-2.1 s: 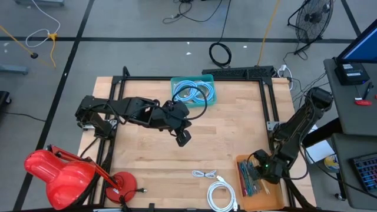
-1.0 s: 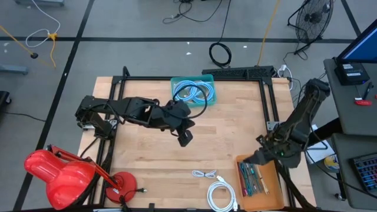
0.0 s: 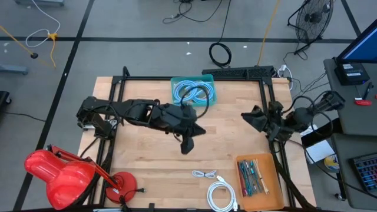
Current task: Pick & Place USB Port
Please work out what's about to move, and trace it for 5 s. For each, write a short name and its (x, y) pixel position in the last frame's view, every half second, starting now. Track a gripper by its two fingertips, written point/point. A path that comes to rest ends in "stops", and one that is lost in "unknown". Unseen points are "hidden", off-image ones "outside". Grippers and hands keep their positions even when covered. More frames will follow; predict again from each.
robot's left gripper: (205, 131)/(206, 132) (205, 157)/(205, 158) (200, 169)/(200, 170) (202, 169)/(199, 176) (204, 167)/(204, 174) (206, 172)/(206, 178) (202, 169)/(202, 176) (200, 172)/(201, 179) (198, 173)/(198, 177) (199, 175)/(199, 177) (197, 173)/(198, 179)
robot's right gripper: (244, 116)/(242, 114) (240, 125)/(236, 122) (226, 127)/(224, 125) (222, 107)/(222, 104) (226, 97)/(227, 94) (227, 97)/(229, 95) (227, 101)/(230, 98) (227, 102)/(230, 98) (225, 107)/(227, 104) stops

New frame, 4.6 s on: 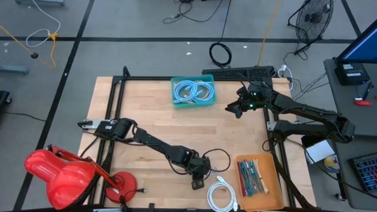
small white bundled USB cable: (204, 173) (203, 172) hidden hidden hidden (210, 95) (212, 101) (213, 101) (211, 119) (208, 132) (207, 138)
robot's left gripper: (198, 175)/(199, 179) (196, 174)/(197, 179) (198, 174)/(198, 175) (204, 138)/(204, 138) (205, 112)/(205, 112) (209, 103)/(209, 103) (209, 109)/(209, 109) (210, 110)/(210, 110) (201, 119)/(202, 121) (197, 123)/(197, 123) (197, 123)/(197, 125)
robot's right gripper: (225, 108)/(227, 105) (225, 108)/(227, 105) (225, 107)/(227, 105) (221, 110)/(223, 108) (218, 100)/(217, 97) (210, 108)/(209, 105) (212, 105)/(211, 102) (212, 104)/(211, 103) (212, 109)/(212, 109) (217, 114)/(217, 114) (218, 124)/(218, 124)

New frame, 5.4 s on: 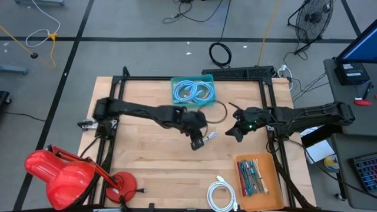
small white bundled USB cable: (207, 138) (207, 138) (206, 137) (206, 137) (206, 118) (203, 95) (206, 88) (214, 94) (222, 100) (225, 103) (221, 117)
robot's left gripper: (202, 133)/(203, 136) (204, 139)/(205, 145) (201, 135)/(204, 142) (201, 139)/(202, 141) (201, 132)/(202, 133) (193, 96)/(194, 97) (210, 100)/(211, 101) (219, 108)/(219, 109) (221, 112)/(222, 112) (221, 112)/(222, 113) (206, 135)/(207, 140)
robot's right gripper: (225, 134)/(225, 134) (236, 140)/(238, 138) (233, 140)/(235, 137) (232, 140)/(234, 137) (225, 138)/(227, 135) (217, 119)/(217, 117) (228, 101)/(225, 98) (226, 104)/(223, 101) (225, 105)/(222, 102) (223, 104)/(222, 104) (219, 111)/(219, 110)

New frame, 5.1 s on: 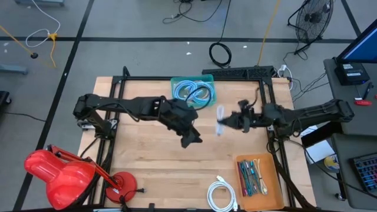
small white bundled USB cable: (220, 120) (254, 169) (268, 174) stops
robot's left gripper: (201, 135)/(203, 141) (197, 131)/(198, 135) (197, 128)/(199, 131) (197, 126)/(199, 130) (197, 127)/(199, 130) (198, 129)/(200, 133) (208, 160)/(210, 164) (227, 176)/(230, 179) (229, 160)/(232, 163) (195, 141)/(198, 146) (181, 139)/(183, 145)
robot's right gripper: (218, 119)/(218, 119) (251, 170)/(252, 170) (268, 172)/(268, 172) (271, 176)/(272, 175) (268, 177)/(272, 174) (254, 168)/(256, 167) (247, 144)/(247, 143) (256, 151)/(254, 149) (247, 165)/(246, 162) (226, 167)/(226, 164) (221, 166)/(221, 163)

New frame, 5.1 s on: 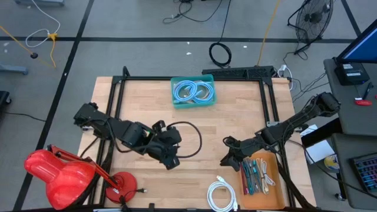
large white coiled USB cable: (222, 196) (222, 196) (222, 196) (222, 196) (222, 196) (222, 196) (223, 191) (223, 184) (223, 180) stops
robot's left gripper: (178, 141)/(180, 146) (163, 141)/(165, 144) (162, 141)/(164, 144) (163, 141)/(164, 145) (163, 141)/(165, 145) (163, 142)/(165, 145) (164, 142)/(165, 145) (164, 142)/(166, 145) (164, 140)/(166, 143) (165, 136)/(167, 139) (165, 136)/(167, 139)
robot's right gripper: (220, 165)/(221, 163) (224, 168)/(225, 165) (227, 179)/(228, 177) (230, 189)/(230, 185) (228, 192)/(228, 188) (226, 187)/(227, 184) (232, 179)/(232, 177) (228, 177)/(228, 177) (228, 175)/(228, 175) (230, 174)/(230, 173) (230, 169)/(230, 163)

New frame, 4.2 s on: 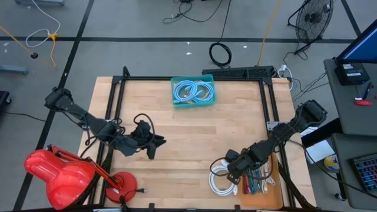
large white coiled USB cable: (223, 180) (223, 180) (223, 181) (224, 180) (213, 160) (202, 124) (200, 102) (201, 83) (197, 88) (200, 90) (201, 92)
robot's left gripper: (165, 138)/(167, 141) (165, 136)/(167, 139) (165, 136)/(167, 139) (165, 137)/(167, 140) (165, 133)/(167, 136) (165, 125)/(168, 127) (170, 107)/(173, 108) (173, 96)/(176, 97) stops
robot's right gripper: (233, 172)/(233, 172) (228, 174)/(229, 170) (229, 171)/(230, 164) (231, 170)/(232, 165) (219, 153)/(219, 151) (206, 117)/(207, 116) (212, 84)/(213, 83) (209, 75)/(210, 75) (203, 81)/(204, 81) (205, 83)/(207, 83) (209, 88)/(210, 87)

